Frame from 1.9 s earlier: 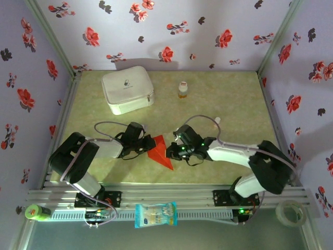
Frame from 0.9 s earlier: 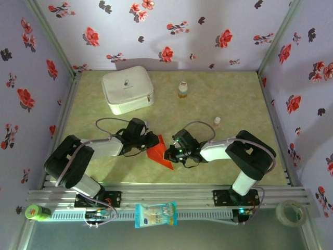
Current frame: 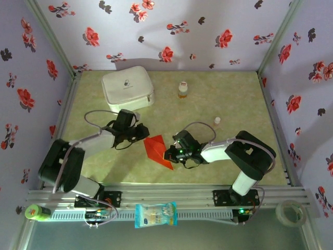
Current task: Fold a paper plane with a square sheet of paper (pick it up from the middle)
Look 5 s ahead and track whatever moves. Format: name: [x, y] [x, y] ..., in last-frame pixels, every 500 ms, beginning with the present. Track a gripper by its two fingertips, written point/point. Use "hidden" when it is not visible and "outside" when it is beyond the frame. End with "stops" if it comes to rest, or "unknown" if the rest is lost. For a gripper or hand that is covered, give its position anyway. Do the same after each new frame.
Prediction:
red folded paper: [158, 151] [158, 151] [159, 151] [159, 151] [159, 150] [159, 150] [159, 150] [159, 150] [159, 150] [159, 148] [172, 131]
robot's left gripper: [147, 134]/[149, 133] [160, 145]/[161, 145] [160, 147]/[160, 147] [159, 147]/[159, 147] [158, 147]/[159, 146] [158, 146]/[159, 146] [158, 146]/[159, 146] [158, 146]/[158, 146] [158, 146]/[159, 146] [152, 136]/[156, 133] [143, 133]/[148, 131]
robot's right gripper: [165, 158]/[165, 158] [165, 158]/[165, 158] [166, 157]/[169, 157] [174, 161]/[178, 163] [172, 165]/[176, 168] [171, 165]/[175, 167] [170, 163]/[174, 166] [169, 162]/[173, 164] [171, 163]/[172, 164] [172, 161]/[173, 161] [181, 147]/[182, 147]

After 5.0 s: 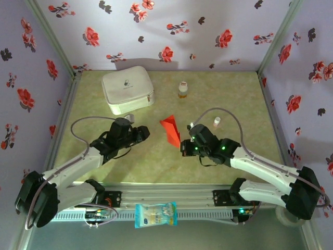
red folded paper: [172, 131] [186, 122] [179, 133] [173, 140] [173, 141] [172, 141] [168, 145] [168, 146] [168, 147] [167, 148] [167, 151]
robot's left gripper: [143, 133]/[148, 130] [134, 132]/[141, 128] [123, 134]/[130, 130] [121, 136]/[128, 131] [133, 137]/[137, 134] [142, 137]/[145, 136] [152, 137]/[153, 136] [162, 139]/[162, 138] [163, 143]/[163, 143] [163, 144]/[163, 144] [163, 147]/[163, 147]
robot's right gripper: [182, 146]/[182, 146] [199, 138]/[199, 138] [184, 147]/[184, 147] [168, 159]/[175, 154] [174, 146]/[176, 146] [171, 150]/[171, 150] [165, 155]/[166, 155] [164, 155]/[164, 155] [163, 152]/[165, 154] [180, 143]/[184, 146] [180, 147]/[184, 150]

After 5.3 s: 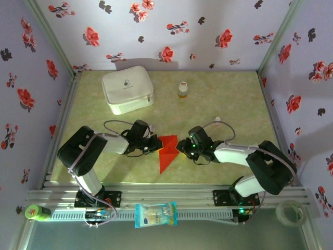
robot's right gripper: [178, 148]/[182, 151] [177, 147]/[181, 151] [176, 147]/[180, 150] [176, 148]/[179, 151] [175, 145]/[178, 148] [175, 144]/[178, 147] [174, 145]/[177, 147] stops

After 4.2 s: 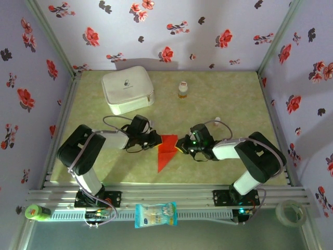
red folded paper: [166, 150] [167, 150] [167, 150] [167, 149] [167, 149] [170, 147] [179, 143] stops
robot's left gripper: [162, 142]/[162, 142] [162, 143]/[162, 143] [162, 143]/[162, 143] [162, 143]/[162, 143] [162, 143]/[162, 143] [157, 136]/[162, 134] [162, 147]/[169, 149] [171, 152]/[177, 156] stops
robot's right gripper: [176, 146]/[176, 146] [173, 144]/[176, 147] [173, 142]/[176, 145] [172, 142]/[175, 144] [174, 144]/[175, 144] [177, 142]/[177, 142] [187, 140]/[187, 140] stops

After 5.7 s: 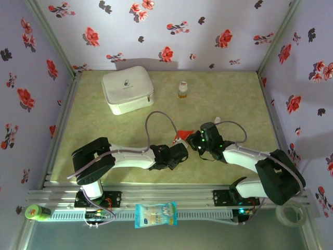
robot's right gripper: [187, 140]/[187, 140] [196, 134]/[202, 140] [197, 139]/[203, 144] [189, 140]/[192, 142] [179, 143]/[180, 143] [177, 142]/[178, 142] stops

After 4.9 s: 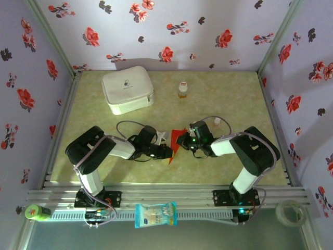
robot's left gripper: [173, 156]/[174, 156] [172, 158]/[173, 158] [170, 161]/[171, 161] [170, 163]/[170, 163] [171, 154]/[171, 154] [177, 151]/[177, 151] [174, 157]/[174, 157] [172, 160]/[172, 160] [168, 161]/[168, 161] [179, 154]/[179, 154] [173, 160]/[174, 160]

